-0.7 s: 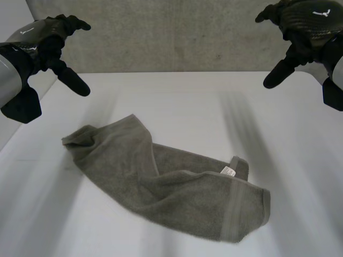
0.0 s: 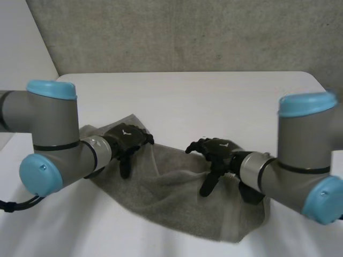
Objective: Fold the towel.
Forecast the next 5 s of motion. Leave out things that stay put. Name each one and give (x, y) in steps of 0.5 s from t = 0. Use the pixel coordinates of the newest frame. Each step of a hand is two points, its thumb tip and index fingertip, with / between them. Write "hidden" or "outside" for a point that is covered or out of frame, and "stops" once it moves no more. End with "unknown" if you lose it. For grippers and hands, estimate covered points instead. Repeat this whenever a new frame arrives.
gray towel: (170, 182) (172, 173) (173, 165) (176, 158) (181, 161) (186, 164) (187, 164) (187, 164) (186, 162) (190, 151) (188, 128)
left robot hand: (125, 176)/(153, 142) (133, 186)/(154, 161) (141, 197)/(156, 180) (149, 202)/(160, 191) (154, 183)/(170, 171) (160, 163)/(181, 151) (160, 161)/(182, 148) (157, 159)/(178, 148) (151, 148)/(165, 142) (109, 141)/(121, 132) (89, 108)/(99, 96)
right robot hand: (204, 194)/(187, 152) (204, 193)/(190, 163) (205, 193)/(193, 174) (206, 194)/(197, 185) (210, 201)/(202, 192) (215, 208)/(206, 200) (216, 209)/(208, 201) (217, 208)/(208, 200) (220, 199)/(211, 192) (246, 170)/(232, 156) (249, 115)/(235, 101)

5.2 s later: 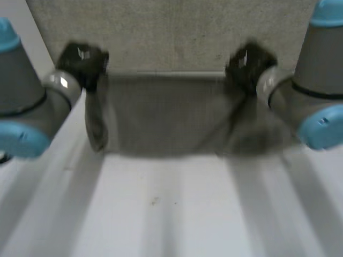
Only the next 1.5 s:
gray towel: (185, 116) (190, 133) (191, 144) (189, 145)
left robot hand: (94, 87)/(102, 76) (96, 135)/(103, 124) (93, 162)/(99, 151) (85, 159)/(92, 148)
right robot hand: (240, 90)/(229, 78) (228, 147)/(216, 137) (235, 167)/(217, 149) (257, 146)/(228, 114)

